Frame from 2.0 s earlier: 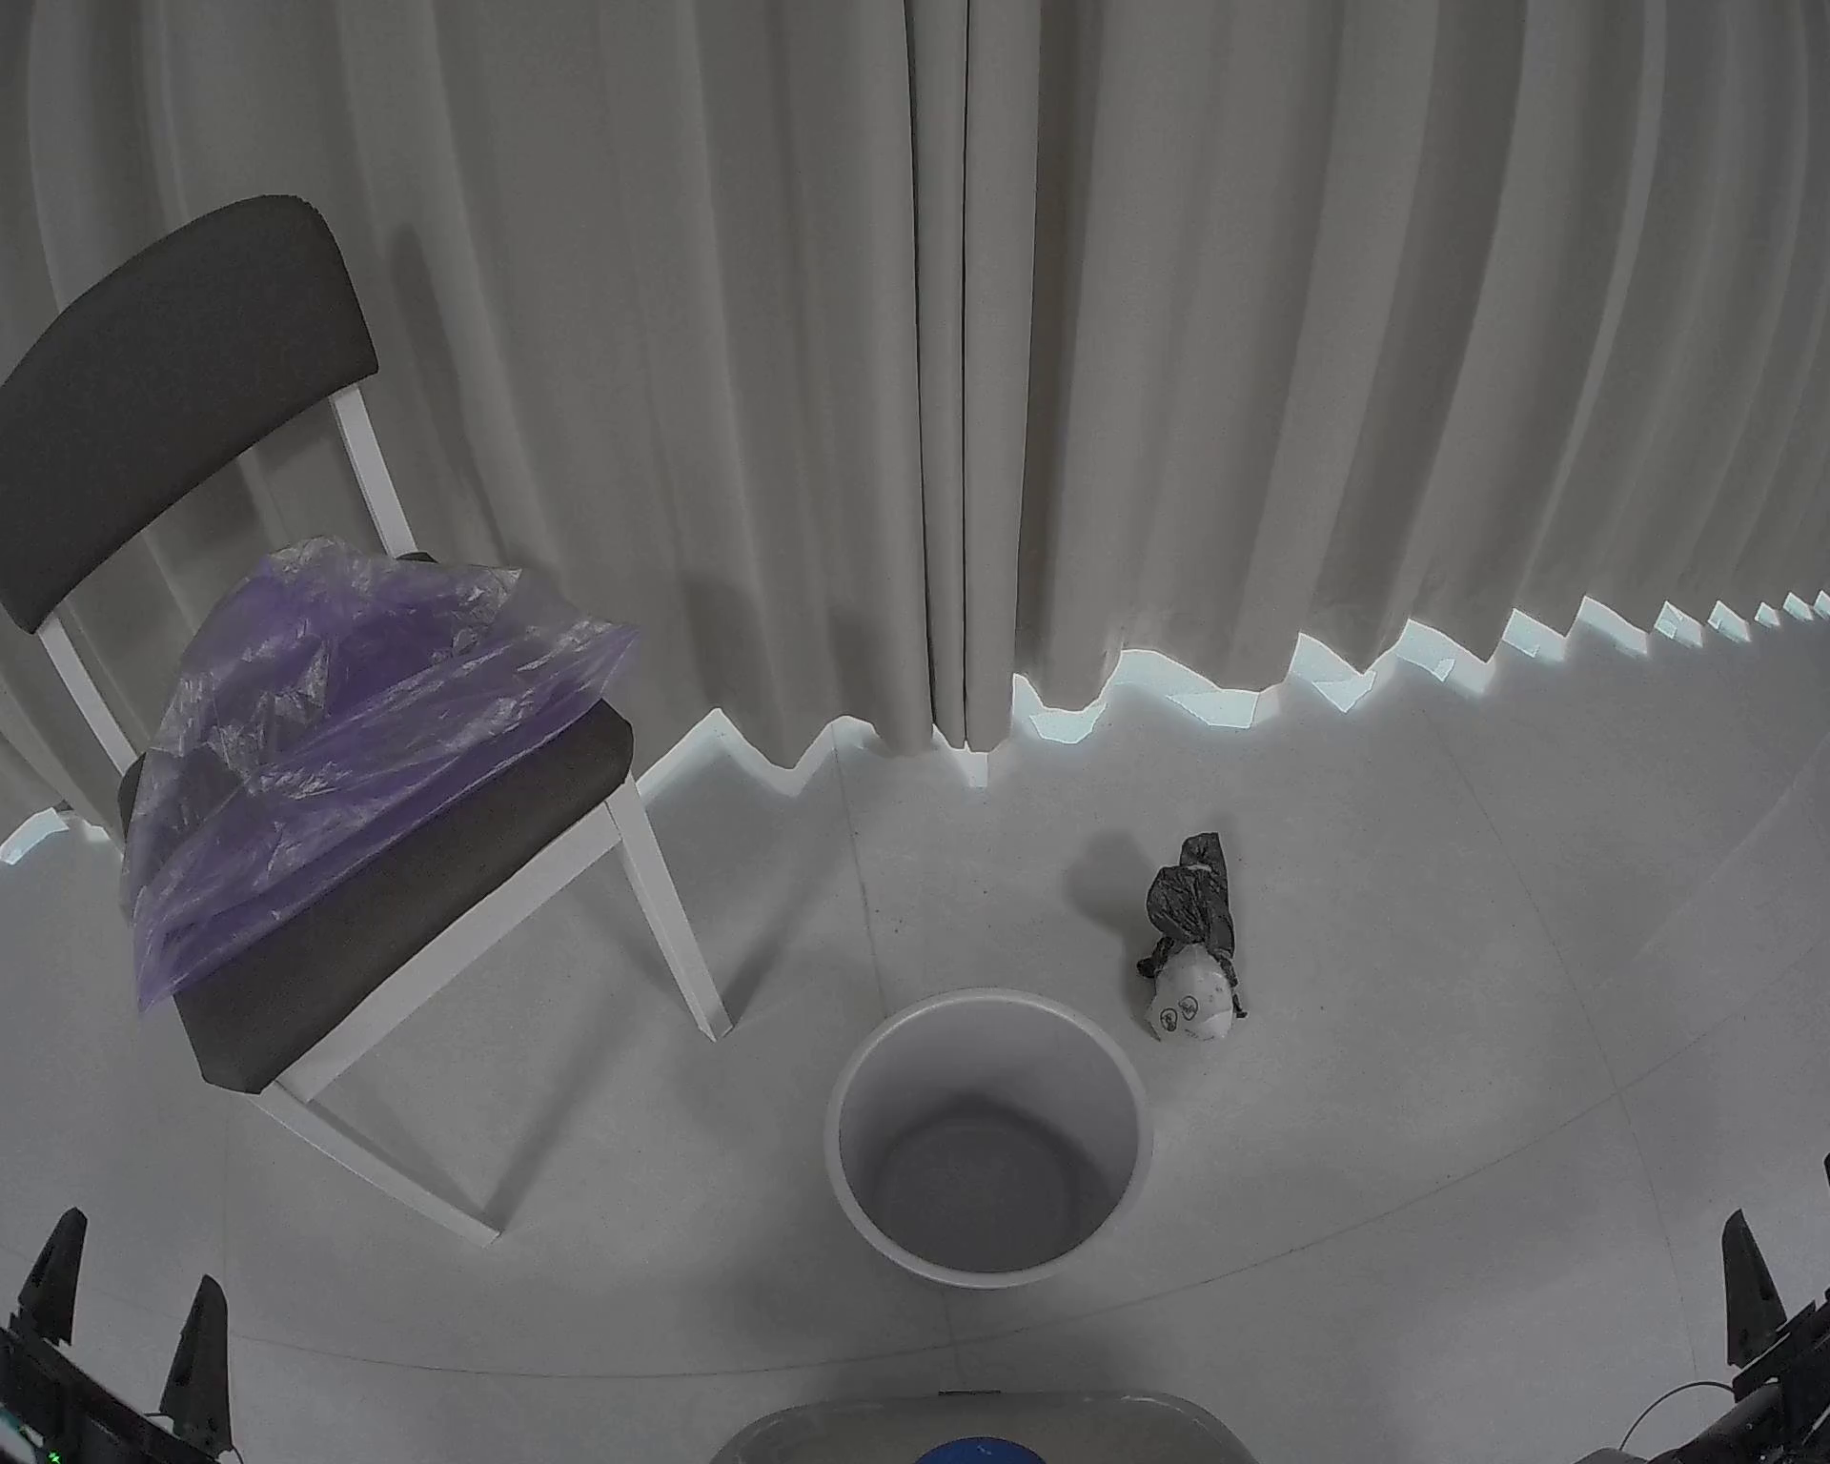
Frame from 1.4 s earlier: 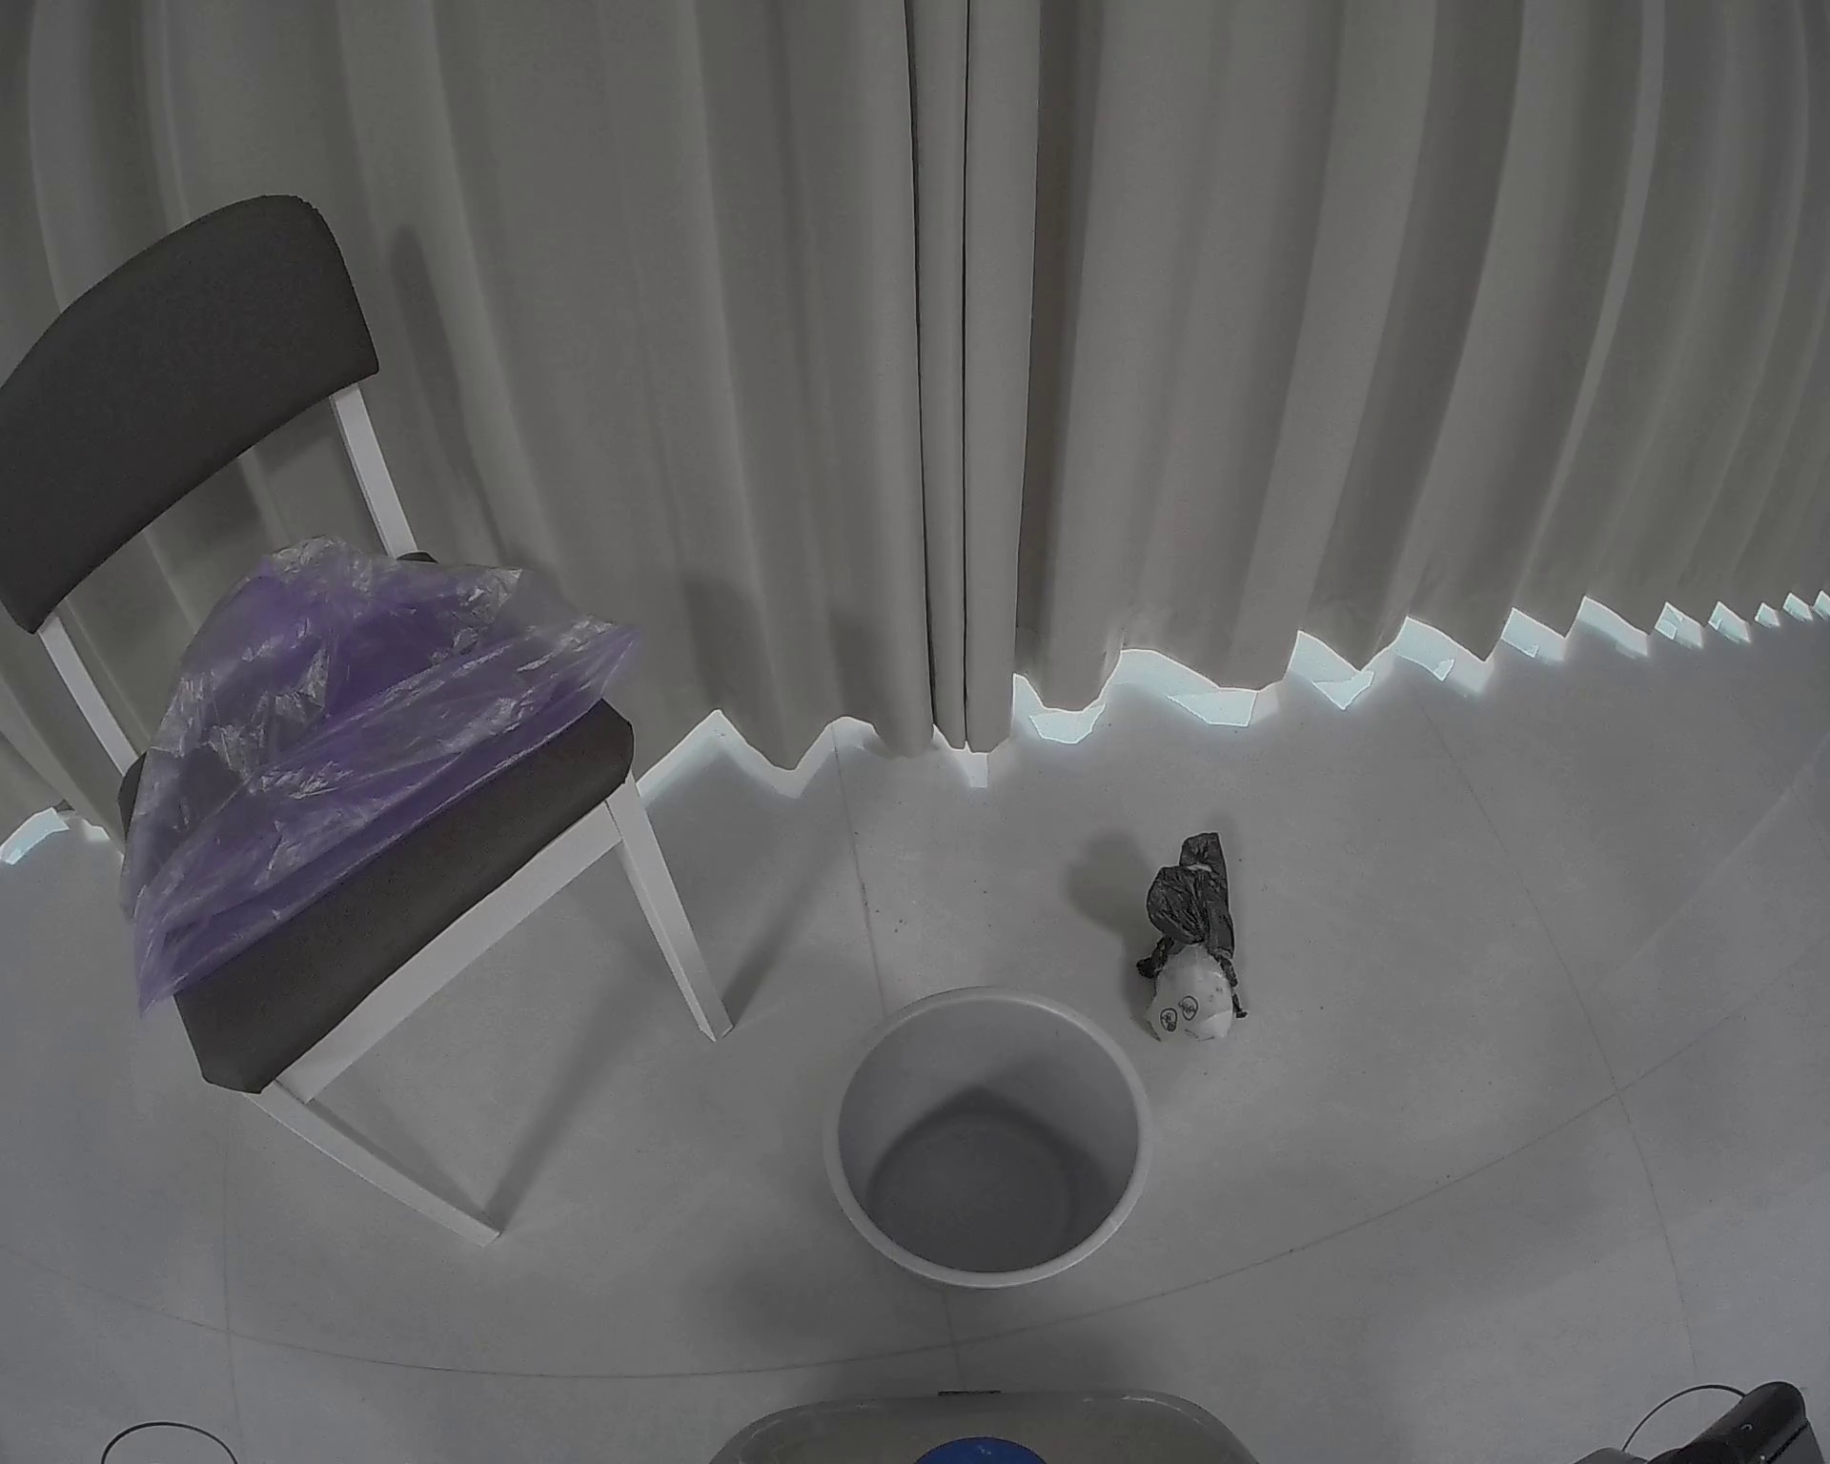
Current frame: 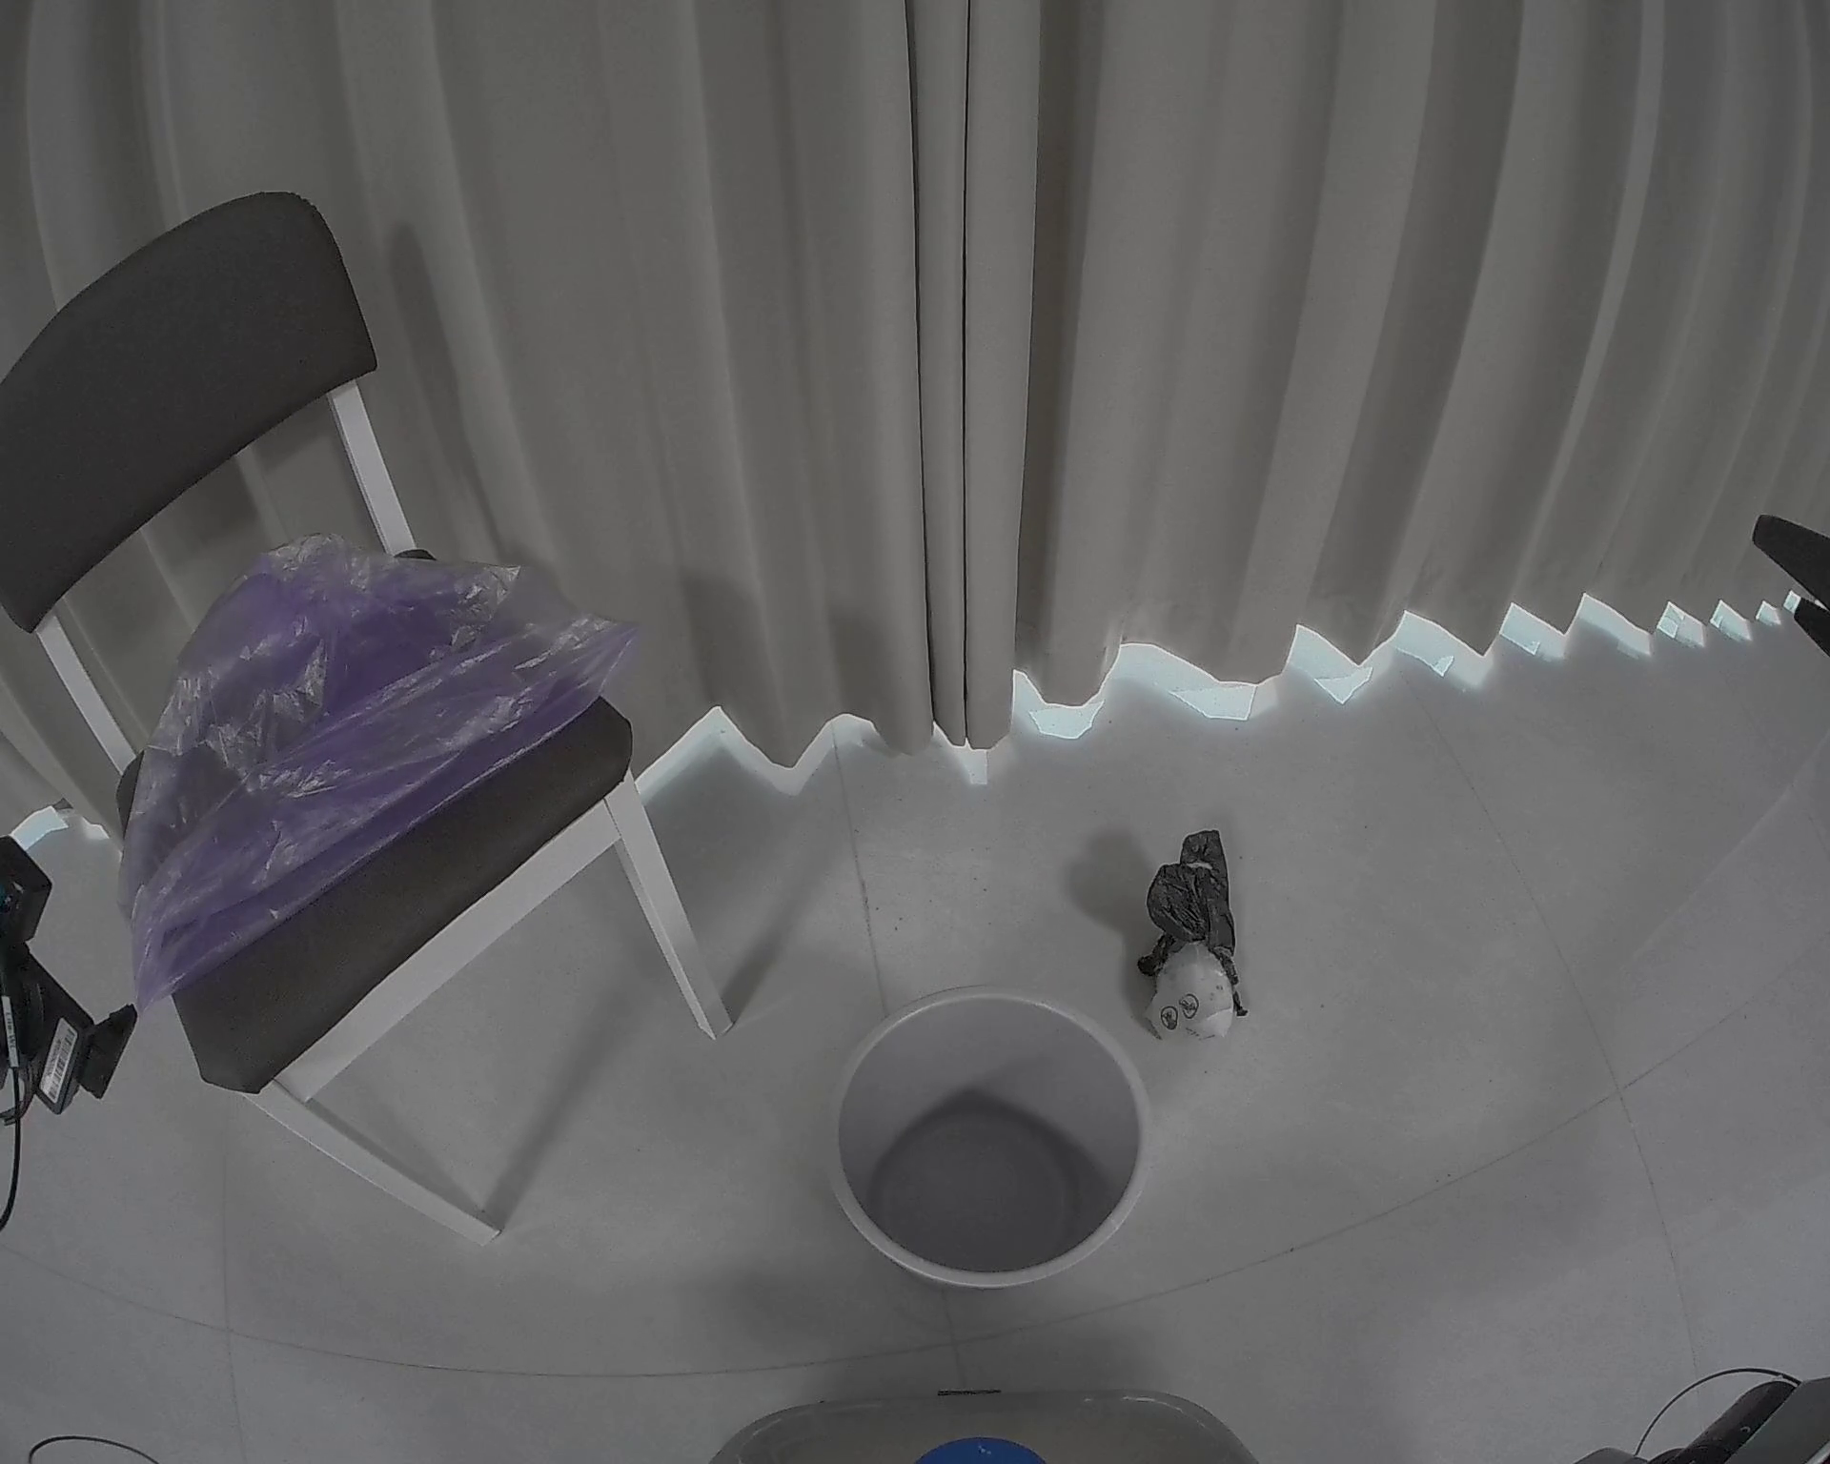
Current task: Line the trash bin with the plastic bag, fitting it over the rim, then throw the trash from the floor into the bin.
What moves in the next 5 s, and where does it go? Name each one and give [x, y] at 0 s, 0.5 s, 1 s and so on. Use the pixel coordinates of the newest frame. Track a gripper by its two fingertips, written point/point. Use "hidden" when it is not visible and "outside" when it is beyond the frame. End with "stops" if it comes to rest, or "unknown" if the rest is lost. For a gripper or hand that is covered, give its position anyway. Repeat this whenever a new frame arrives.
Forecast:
purple plastic bag: [349, 738] [349, 738] [349, 738] [349, 738] [349, 738] [349, 738] [349, 738] [348, 735] [347, 731] [346, 727] [353, 696]
robot's left gripper: [16, 888]/[132, 1018] [35, 857]/[138, 971] [60, 874]/[158, 978] [74, 852]/[170, 949] [76, 845]/[173, 937] [63, 856]/[158, 949] [57, 866]/[151, 956] [98, 901]/[110, 912] [104, 885]/[108, 889] [96, 846]/[101, 849] [97, 659]/[102, 661]
robot's right gripper: [1757, 534]/[1798, 616] [1775, 374]/[1827, 483] [1744, 344]/[1803, 455] [1750, 268]/[1808, 386] [1759, 292]/[1815, 407] [1787, 298]/outside [1795, 296]/outside [1809, 298]/outside [1799, 324]/outside [1792, 351]/outside [1578, 575]/[1670, 585]

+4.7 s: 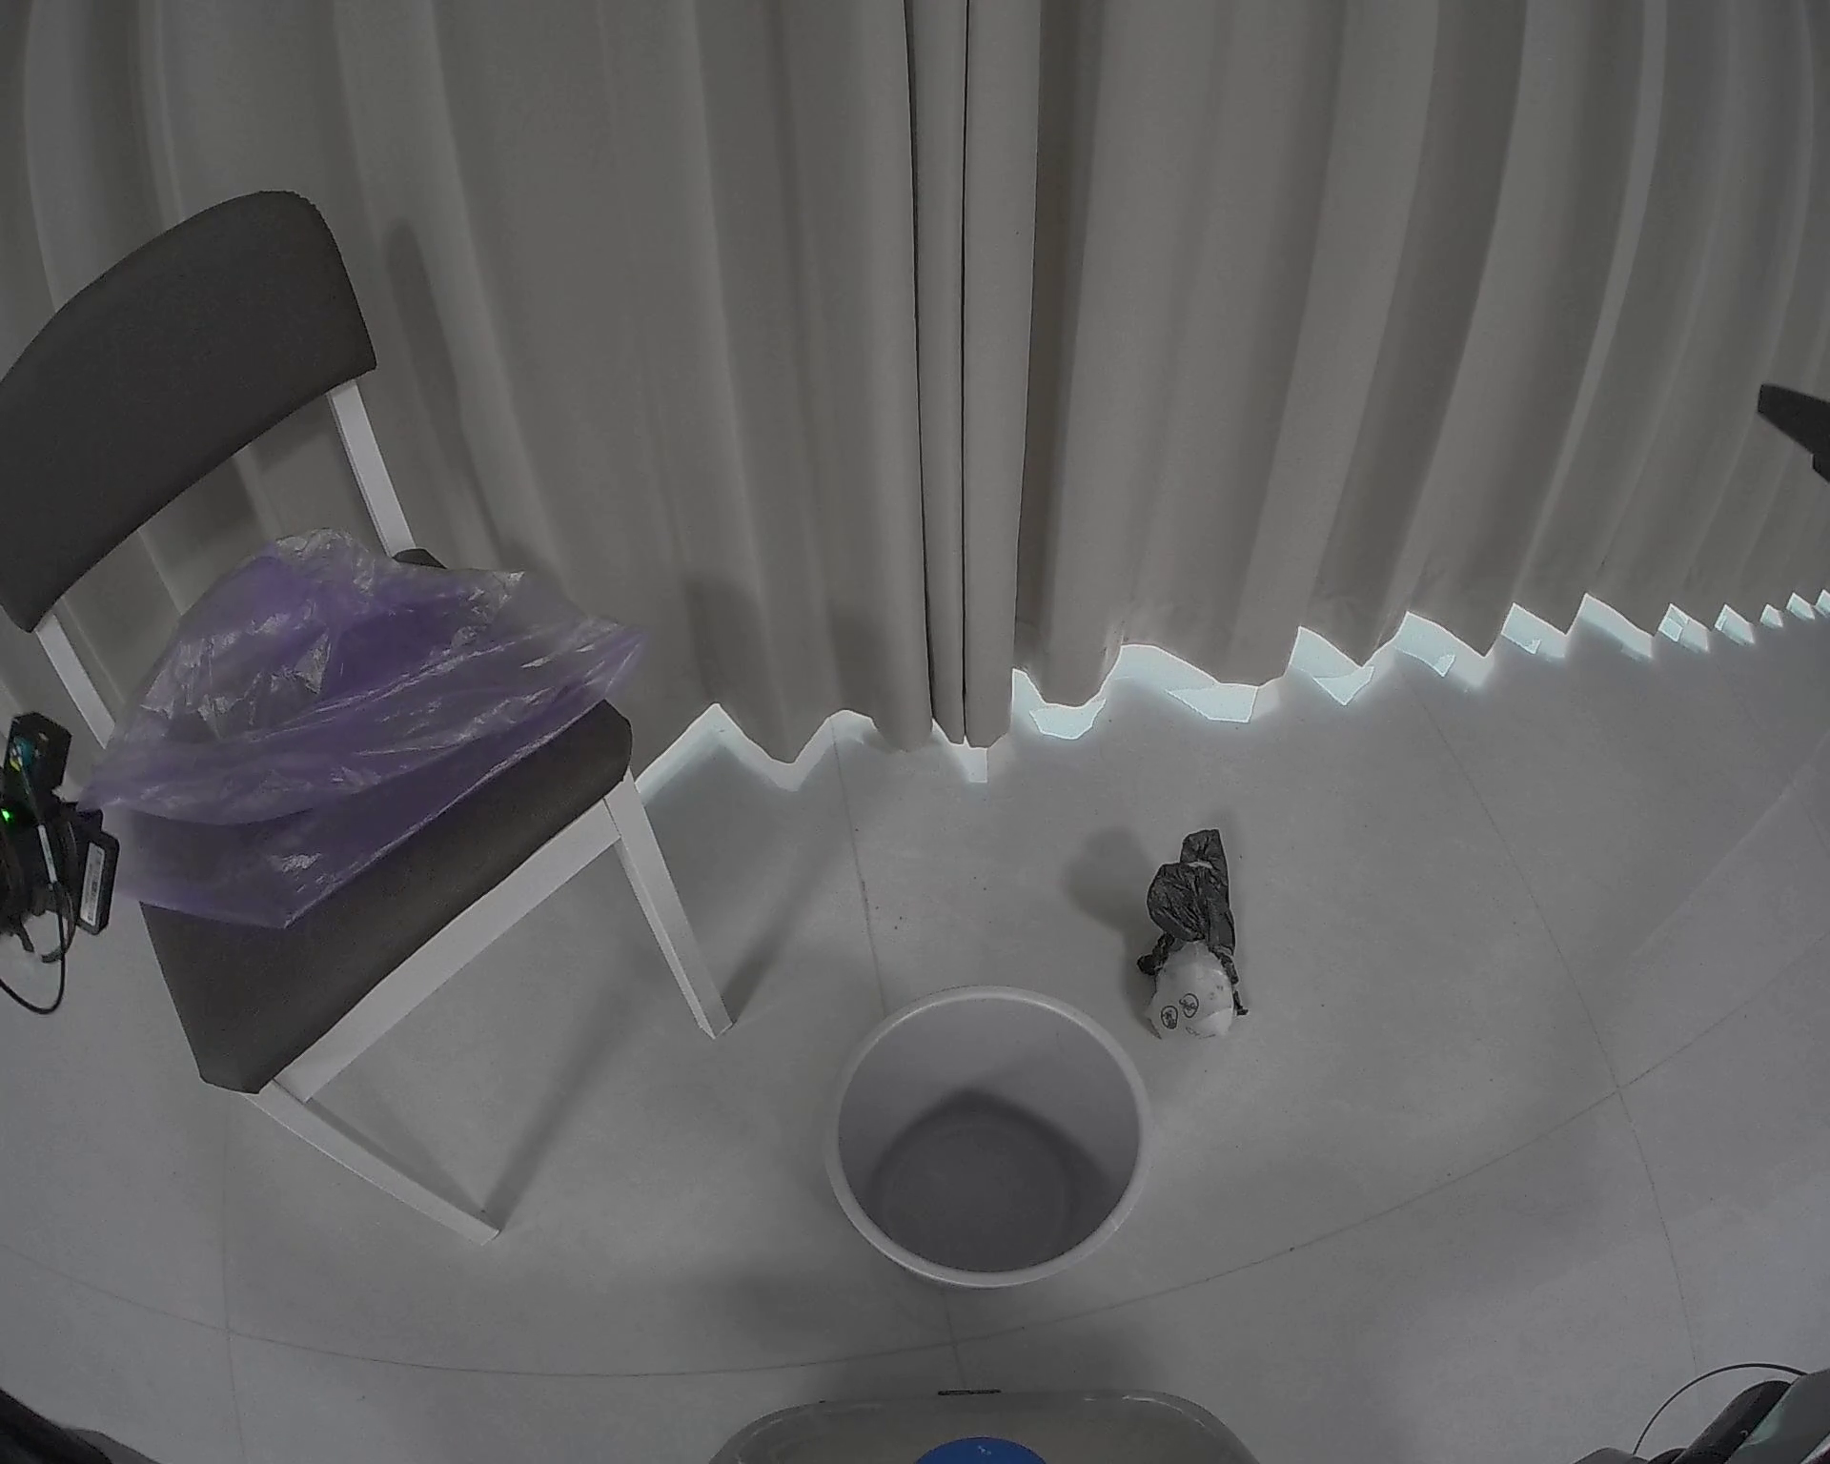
purple plastic bag: [340, 726] [361, 675] [382, 635] [408, 634] [434, 632] [457, 635] [460, 623] [464, 618] [451, 628] [432, 641] [416, 649]
robot's left gripper: [92, 803]/[97, 806] [120, 589]/[126, 591] [145, 446]/[152, 447] [170, 330]/[176, 329] [197, 285]/[203, 284] [190, 255]/[196, 253] [164, 222]/[170, 220] [161, 194]/[166, 191] [152, 189]/[157, 186] [137, 170]/[141, 168] [129, 164]/[133, 162]
robot's right gripper: [1738, 426]/[1796, 480] [1506, 660]/[1612, 648] [1378, 862]/[1497, 814] [1245, 974]/[1386, 900] [1128, 962]/[1283, 911] [1039, 932]/[1201, 896] [1042, 936]/[1204, 900] [1032, 944]/[1195, 905] [1001, 882]/[1172, 855] [923, 810]/[1094, 814] [889, 783]/[1044, 830]

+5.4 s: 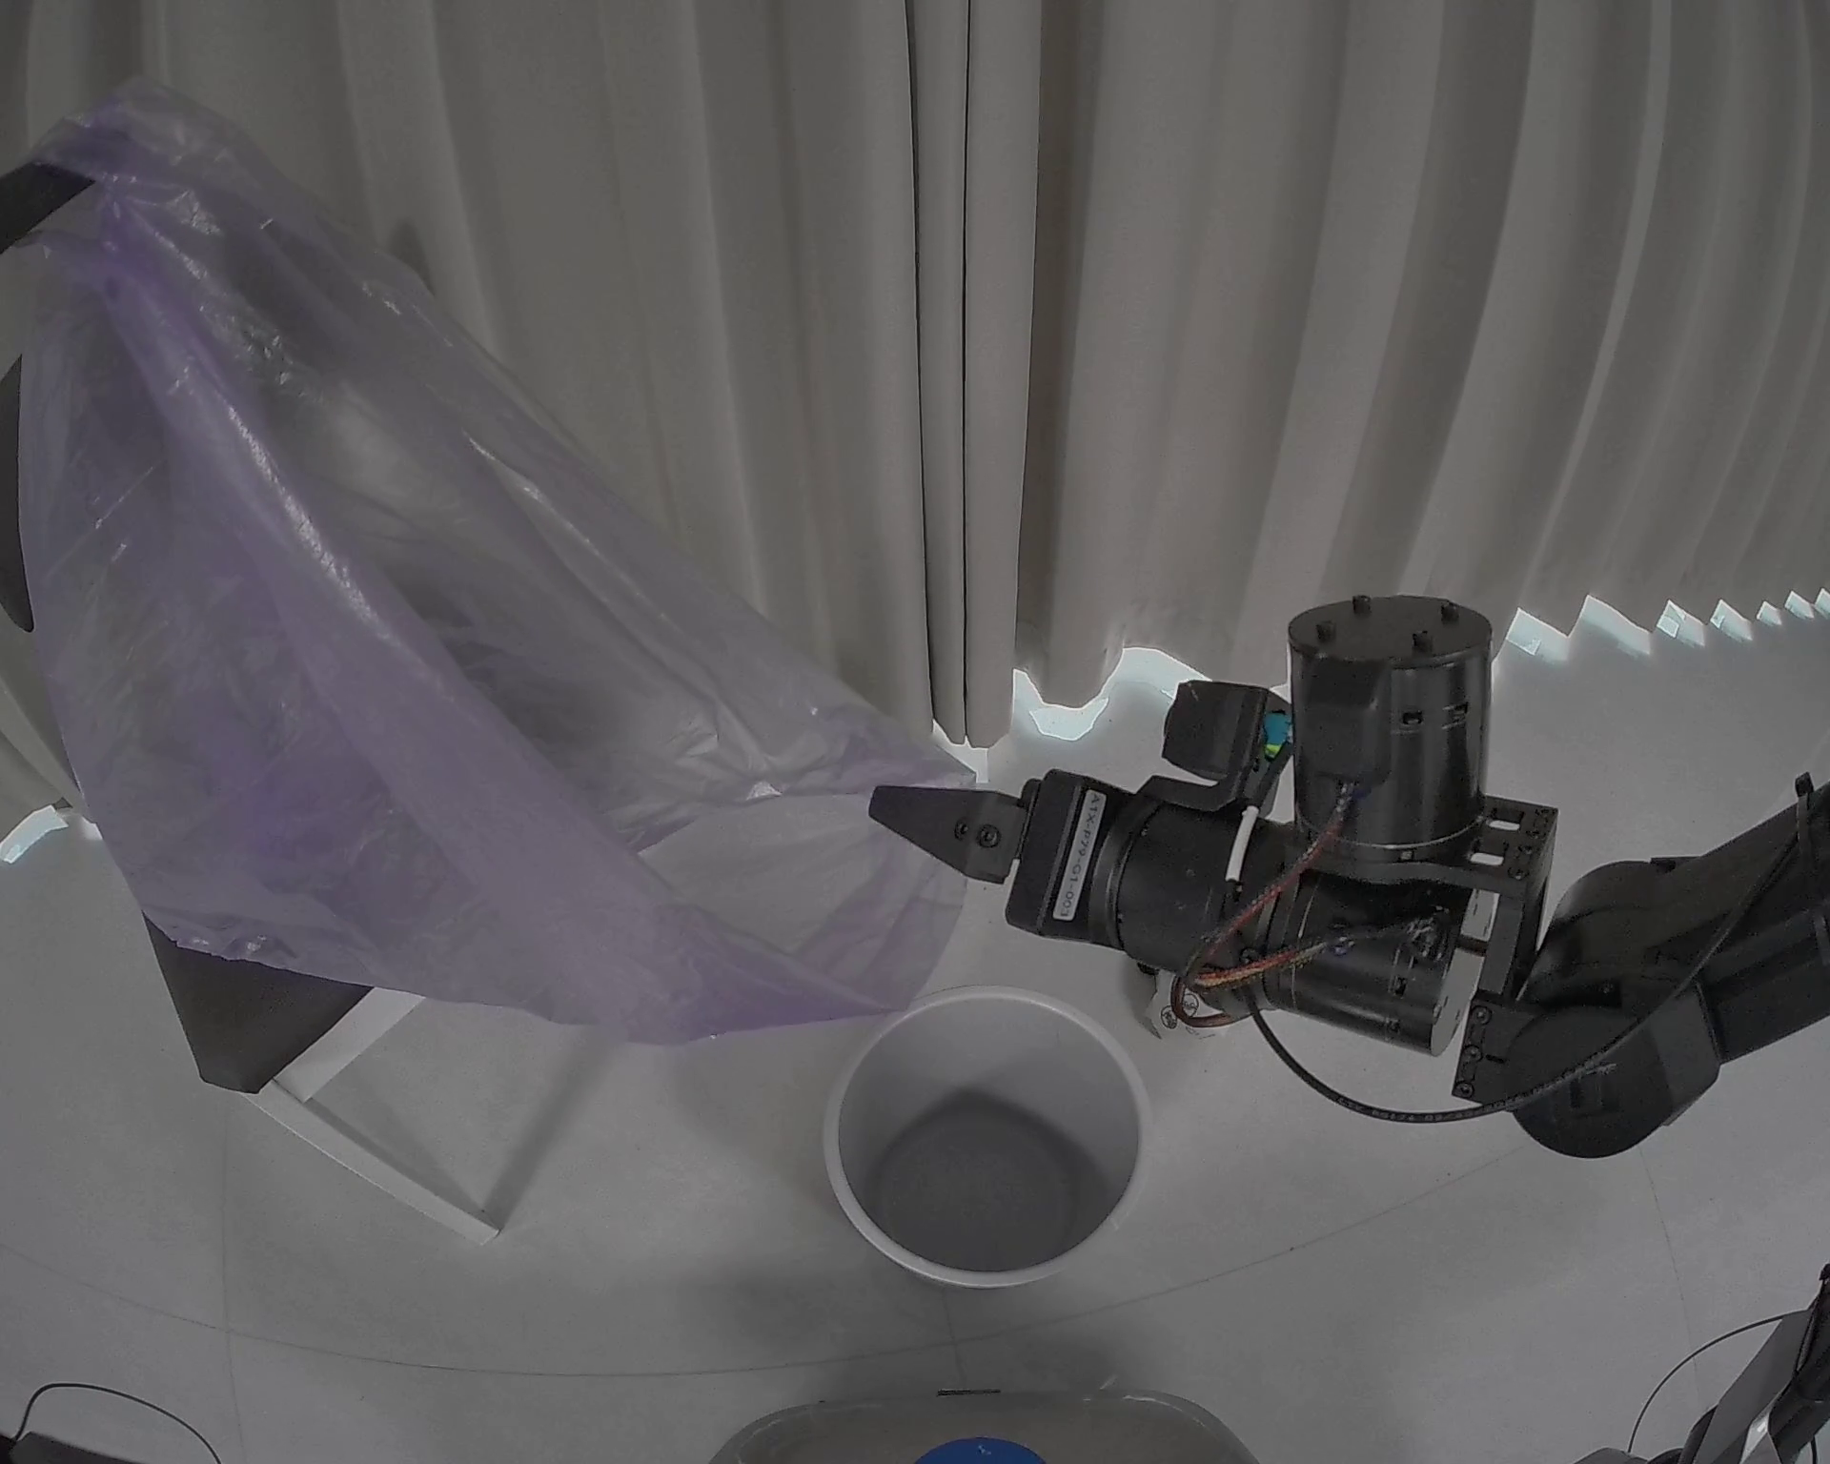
purple plastic bag: [406, 649] [423, 640] [438, 632] [521, 664] [605, 695] [698, 741] [830, 844] [961, 947] [1060, 1038] [1030, 1083] [1005, 1125]
robot's left gripper: [119, 155]/[124, 152] [119, 152]/[123, 149] [122, 164]/[126, 162] [121, 173]/[125, 171] [143, 195]/[148, 194] [267, 341]/[272, 344] [441, 712]/[449, 719] [596, 765]/[605, 770] [658, 854]/[666, 858] [696, 908]/[704, 912] [704, 984]/[712, 987]
robot's right gripper: [878, 818]/[1032, 862] [867, 854]/[1021, 891] [943, 869]/[965, 874] [967, 886]/[974, 887] [1063, 863]/[1070, 864] [1253, 928]/[1261, 927] [1400, 893]/[1406, 890] [1417, 946]/[1422, 944] [1382, 941]/[1387, 939] [1300, 992]/[1305, 990] [1218, 1067]/[1222, 1065]

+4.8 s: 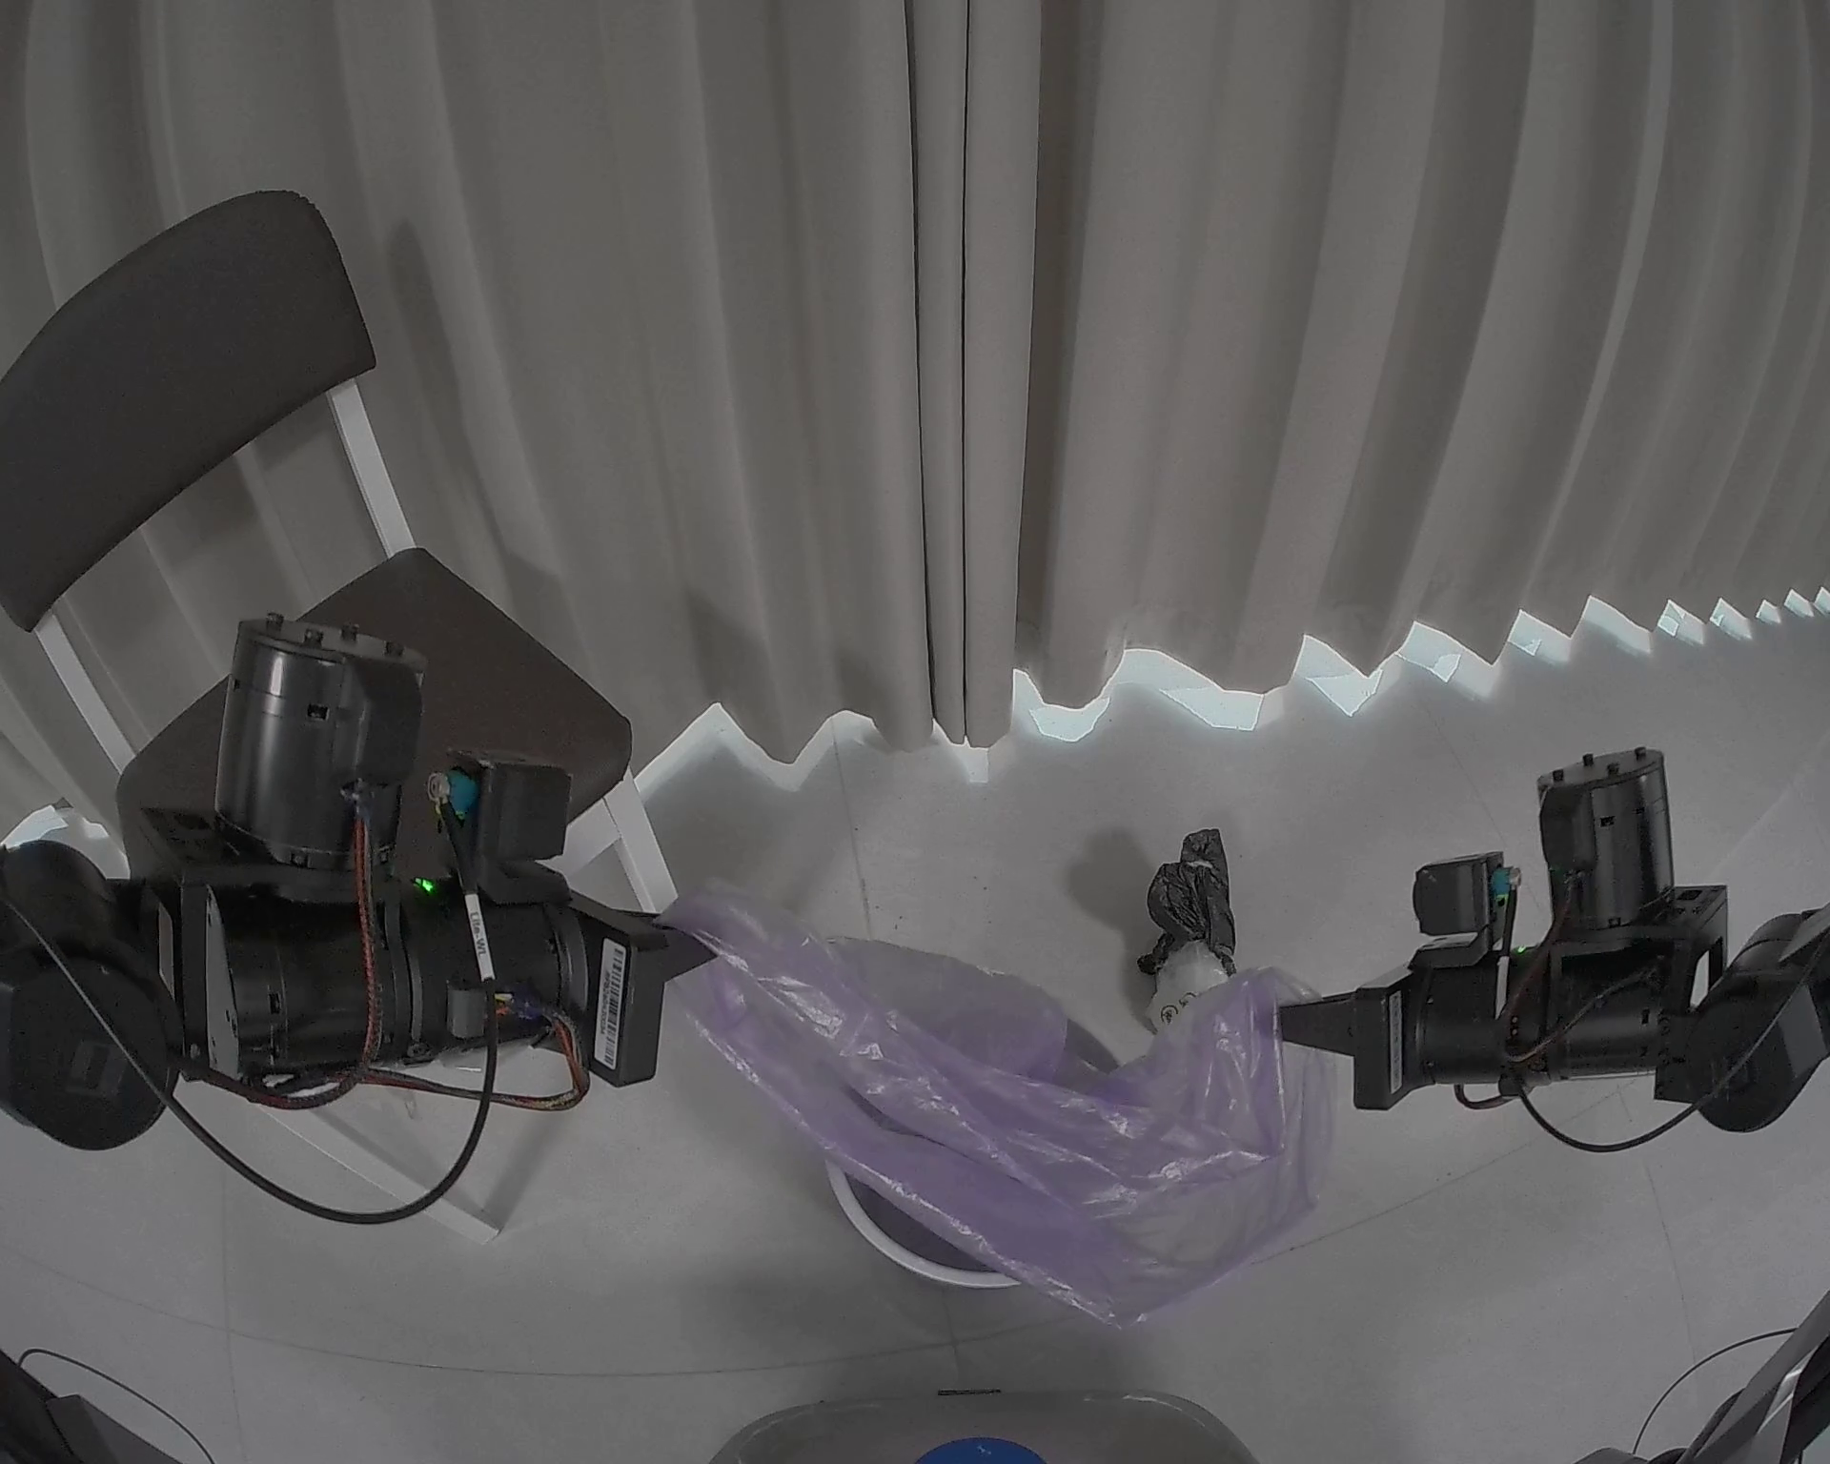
purple plastic bag: [1015, 1112] [989, 1144] [1019, 1126] [1048, 1117] [1070, 1136] [1089, 1141] [1092, 1140] [1059, 1121] [1067, 1107] [1060, 1107] [1051, 1115]
robot's left gripper: [709, 954]/[717, 958] [713, 962]/[721, 965] [797, 919]/[804, 921] [852, 936]/[859, 938] [869, 958]/[875, 959] [929, 993]/[936, 995] [888, 983]/[894, 984] [843, 980]/[849, 981] [808, 963]/[815, 965] [794, 955]/[801, 957] [826, 942]/[833, 944]
robot's right gripper: [1253, 1040]/[1258, 1038] [1205, 1079]/[1209, 1077] [1270, 1045]/[1274, 1044] [1268, 1058]/[1273, 1058] [1272, 1070]/[1276, 1069] [1290, 1042]/[1294, 1041] [1297, 1032]/[1301, 1031] [1287, 999]/[1291, 998] [1338, 993]/[1341, 990] [1347, 1001]/[1351, 996] [1278, 1036]/[1282, 1031]

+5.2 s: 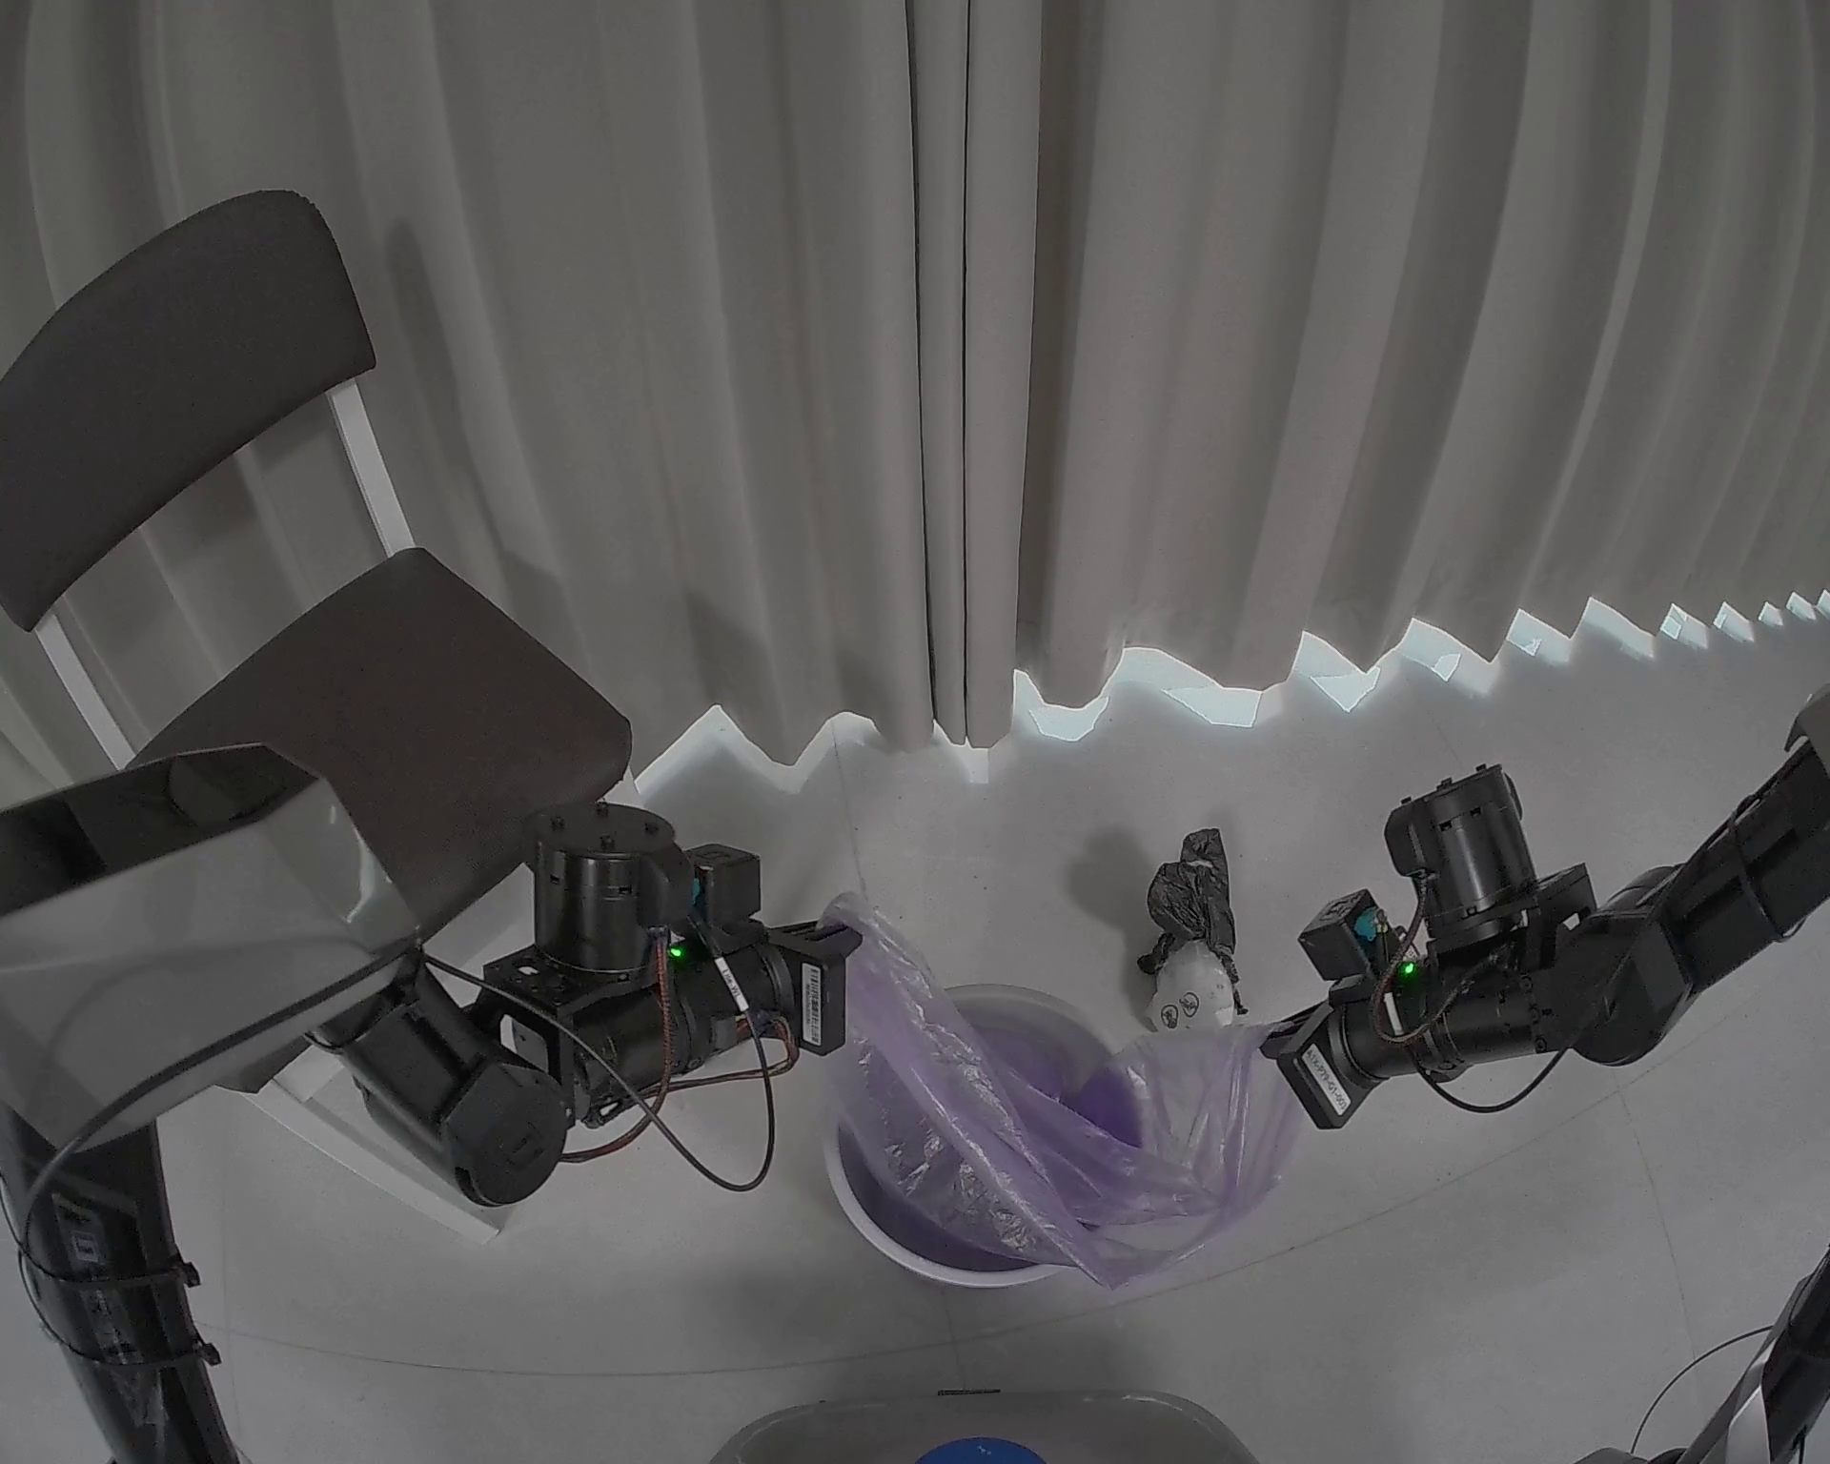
purple plastic bag: [1047, 1121] [1047, 1124] [1013, 1121] [1036, 1109] [1028, 1127] [1009, 1152] [997, 1168] [987, 1181] [995, 1183] stops
robot's left gripper: [862, 936]/[868, 938] [894, 942]/[900, 944] [827, 942]/[833, 944] [930, 932]/[937, 933] [869, 971]/[875, 972] [820, 1002]/[826, 1003] [802, 1063]/[808, 1064] [760, 1106]/[766, 1108] [794, 1095]/[799, 1098] [874, 1072]/[879, 1075] [813, 1067]/[819, 1069]
robot's right gripper: [1262, 1050]/[1266, 1046] [1234, 1067]/[1239, 1064] [1167, 1053]/[1172, 1050] [1257, 1026]/[1261, 1024] [1187, 1095]/[1192, 1092] [1194, 1118]/[1198, 1115] [1196, 1160]/[1201, 1157] [1174, 1185]/[1179, 1182] [1215, 1176]/[1219, 1173] [1263, 1177]/[1267, 1174] [1227, 1162]/[1231, 1159]

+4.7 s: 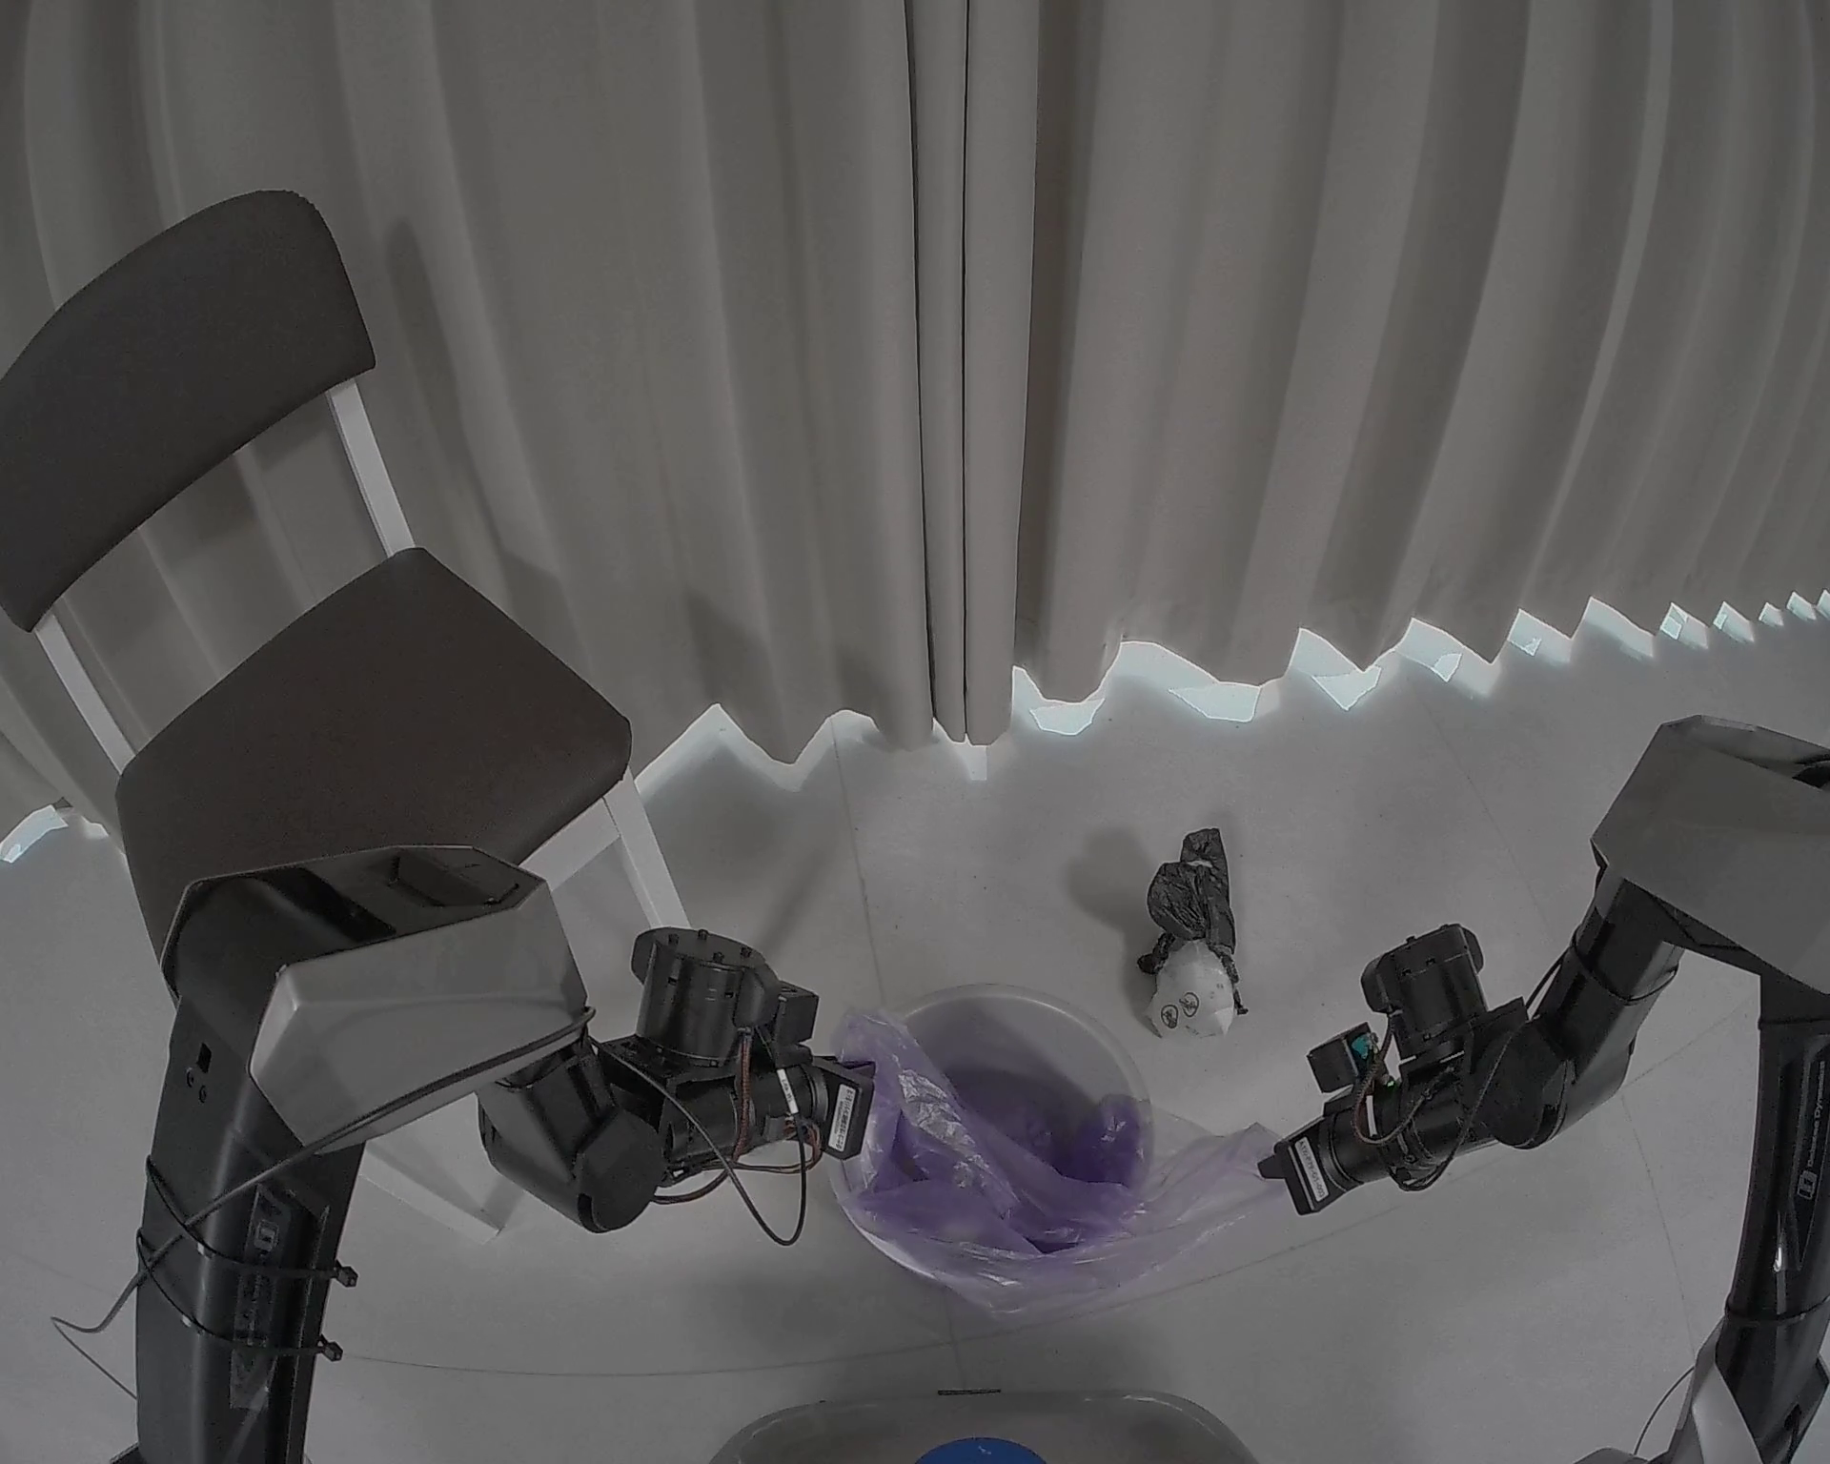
purple plastic bag: [1021, 1178] [998, 1178] [992, 1181] [995, 1178] [995, 1178] [993, 1176] [990, 1175] [985, 1175] [984, 1175] [986, 1171] [989, 1152]
robot's left gripper: [859, 1069]/[865, 1071] [795, 1080]/[801, 1083] [775, 1122]/[780, 1124] [771, 1114]/[777, 1117] [760, 1123]/[777, 1131] [698, 1110]/[812, 1166] [656, 1051]/[779, 1107] [591, 1013]/[719, 1059] [584, 1002]/[713, 1045] stops
robot's right gripper: [1262, 1172]/[1266, 1170] [1215, 1158]/[1219, 1156] [1206, 1156]/[1211, 1154] [1178, 1203]/[1271, 1145] [1187, 1140]/[1286, 1070] [999, 1073]/[1118, 996] [930, 1160]/[1042, 1081] [904, 1170]/[1011, 1096] [881, 1201]/[982, 1127] [931, 1162]/[936, 1158] [920, 1075]/[925, 1071]

